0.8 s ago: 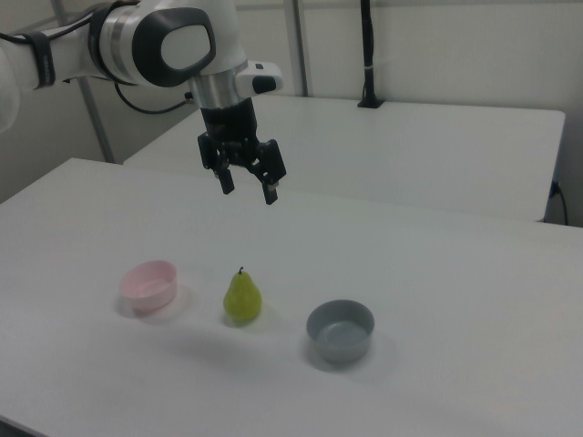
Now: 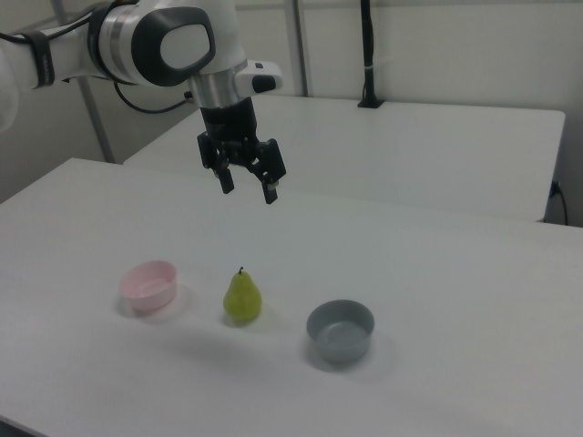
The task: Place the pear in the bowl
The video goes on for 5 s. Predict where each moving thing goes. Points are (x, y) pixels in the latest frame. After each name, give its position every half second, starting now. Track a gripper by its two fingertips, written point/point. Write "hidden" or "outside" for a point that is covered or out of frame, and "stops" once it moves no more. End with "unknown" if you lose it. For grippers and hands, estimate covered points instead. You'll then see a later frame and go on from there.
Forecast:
green pear: (242, 298) (242, 298) (242, 298) (242, 298) (242, 298) (238, 277) (234, 255) (226, 233) (189, 214) (153, 211) (138, 236)
gripper: (271, 200)/(232, 192) (267, 199)/(227, 191) (259, 217)/(218, 210) (258, 266)/(217, 263) (256, 293)/(217, 292) (258, 301)/(221, 302) (257, 301)/(227, 302) (247, 239)/(214, 241) (229, 219)/(196, 221) (155, 212)/(123, 216) (154, 241)/(124, 247)

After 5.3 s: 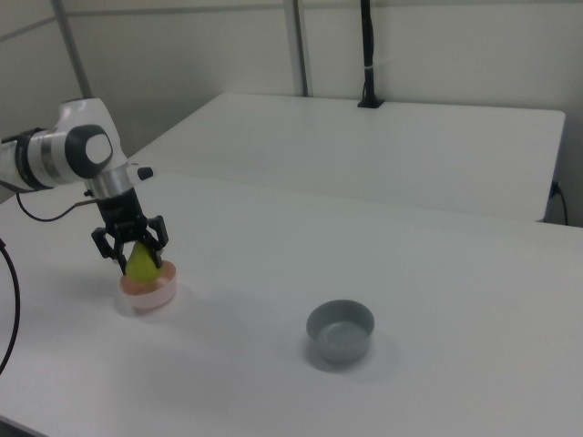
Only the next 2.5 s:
green pear: (143, 261) (144, 267) (145, 272) stops
gripper: (158, 266)/(128, 272) (164, 277)/(131, 284) (167, 254)/(128, 262) (162, 213)/(121, 220) (216, 201)/(174, 201) (247, 211)/(206, 206)

